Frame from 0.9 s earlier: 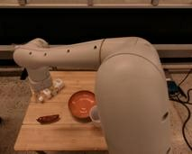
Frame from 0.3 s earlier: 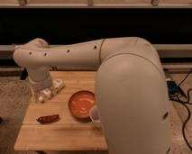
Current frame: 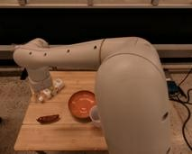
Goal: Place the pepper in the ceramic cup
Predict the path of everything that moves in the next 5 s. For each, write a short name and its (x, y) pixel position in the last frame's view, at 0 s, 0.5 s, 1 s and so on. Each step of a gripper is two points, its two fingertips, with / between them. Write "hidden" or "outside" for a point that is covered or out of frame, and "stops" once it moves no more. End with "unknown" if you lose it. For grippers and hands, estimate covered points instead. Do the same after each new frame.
dark red pepper: (48, 119) (48, 119) (48, 119) (48, 119) (48, 119) (48, 119) (48, 119) (51, 118) (53, 113) (65, 107) (75, 104)
robot's right gripper: (36, 104)/(56, 95) (36, 104)/(56, 95) (36, 104)/(56, 95) (35, 107)/(55, 96) (39, 119)/(54, 105) (41, 124)/(53, 110) (42, 126)/(54, 112) (47, 123)/(52, 118) (50, 117)/(52, 116) (63, 109)/(64, 108) (75, 105)/(76, 104)

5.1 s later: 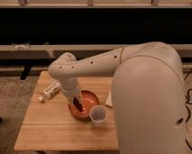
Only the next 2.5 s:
dark red pepper: (77, 104) (84, 104) (89, 107) (92, 110) (95, 113) (97, 114)
robot's right gripper: (76, 104)/(77, 103) (83, 102)/(84, 102) (87, 105)/(89, 105) (87, 111)/(102, 107) (87, 111)/(110, 108) (85, 110)/(108, 106)

